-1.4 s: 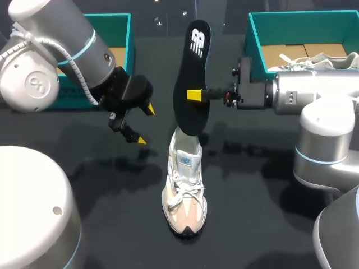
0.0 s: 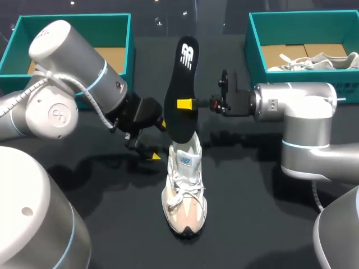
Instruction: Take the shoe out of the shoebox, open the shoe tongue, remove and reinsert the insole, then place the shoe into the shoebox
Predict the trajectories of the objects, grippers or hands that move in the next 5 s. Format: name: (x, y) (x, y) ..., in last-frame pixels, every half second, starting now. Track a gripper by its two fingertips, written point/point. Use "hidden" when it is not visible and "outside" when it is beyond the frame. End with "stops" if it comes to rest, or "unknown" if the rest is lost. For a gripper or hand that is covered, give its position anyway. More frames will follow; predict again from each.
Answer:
black insole: (182, 92) (182, 93) (183, 93) (183, 94) (184, 94) (184, 96) (185, 98) (185, 100) (186, 101) (186, 104) (186, 109)
robot's right gripper: (177, 105)/(177, 105) (179, 107)/(179, 107) (178, 108)/(178, 108) (178, 106)/(178, 106) (179, 106)/(179, 106) (179, 107)/(179, 107) (180, 109)/(180, 109) (180, 111)/(180, 111) (180, 113)/(180, 113) (180, 115)/(180, 115) (181, 120)/(181, 120)

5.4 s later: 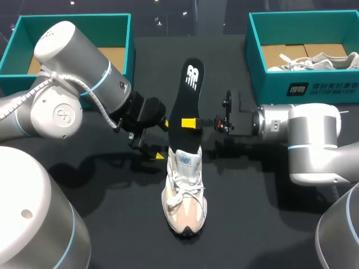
black insole: (186, 113) (187, 117) (187, 123) (187, 130) (186, 135) (186, 140) (185, 143) stops
robot's right gripper: (181, 124)/(181, 124) (182, 128)/(182, 128) (182, 134)/(182, 133) (183, 140)/(183, 140) (181, 147)/(181, 147) (181, 153)/(181, 153) (179, 156)/(180, 156) (179, 154)/(179, 153) (180, 150)/(180, 149) (180, 142)/(181, 140) (180, 131)/(180, 130)

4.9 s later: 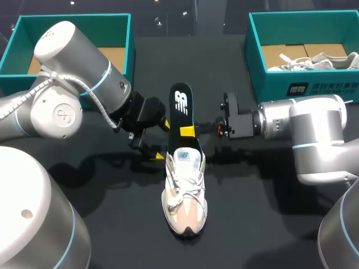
black insole: (183, 141) (184, 146) (185, 150) (185, 154) (186, 157) (185, 159) (185, 160) (185, 170) (185, 173) (185, 175) (185, 179)
robot's right gripper: (180, 133)/(180, 131) (182, 132)/(182, 132) (182, 144)/(182, 144) (181, 152)/(181, 152) (181, 151)/(183, 150) (180, 140)/(182, 138) (181, 138)/(181, 138) (179, 152)/(180, 152) (178, 146)/(181, 144) (181, 136)/(182, 136) (180, 149)/(180, 149)

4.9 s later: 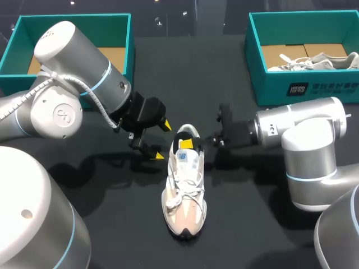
robot's left gripper: (167, 133)/(161, 158) (167, 133)/(161, 158) (167, 133)/(161, 158) (167, 133)/(161, 158) (167, 133)/(161, 158) (167, 132)/(161, 157) (167, 130)/(160, 156) (159, 121)/(151, 147) (145, 108)/(132, 134) (127, 90)/(108, 112) (112, 72)/(89, 92)
robot's right gripper: (180, 147)/(180, 147) (178, 150)/(180, 149) (180, 140)/(182, 139) (178, 148)/(178, 148) (175, 150)/(178, 150) (180, 143)/(186, 141) (190, 139)/(196, 138) (207, 138)/(214, 138) (225, 127)/(233, 127) (229, 112)/(239, 112) (200, 114)/(201, 114)

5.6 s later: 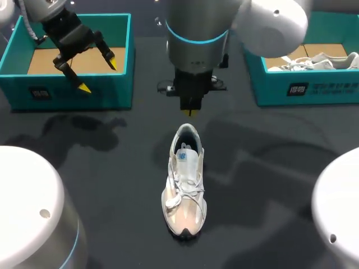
robot's right gripper: (187, 115)/(187, 115) (176, 122)/(176, 122) (176, 128)/(176, 128) (177, 142)/(177, 142) (181, 145)/(181, 145) (188, 149)/(188, 149) (190, 150)/(190, 150) (193, 157)/(193, 157) (184, 153)/(184, 153) (188, 152)/(188, 152) (178, 156)/(178, 156)

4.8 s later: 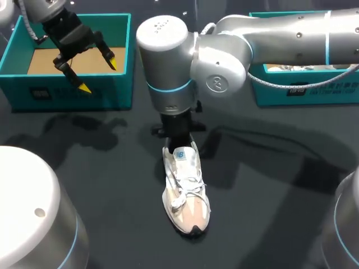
robot's right gripper: (182, 155)/(182, 155) (177, 153)/(177, 153) (178, 156)/(178, 156) (175, 149)/(175, 148) (173, 140)/(175, 140) (170, 142)/(181, 140) (173, 150)/(184, 148) (169, 154)/(186, 152) (162, 157)/(192, 152) (164, 154)/(194, 149) (169, 152)/(192, 149)

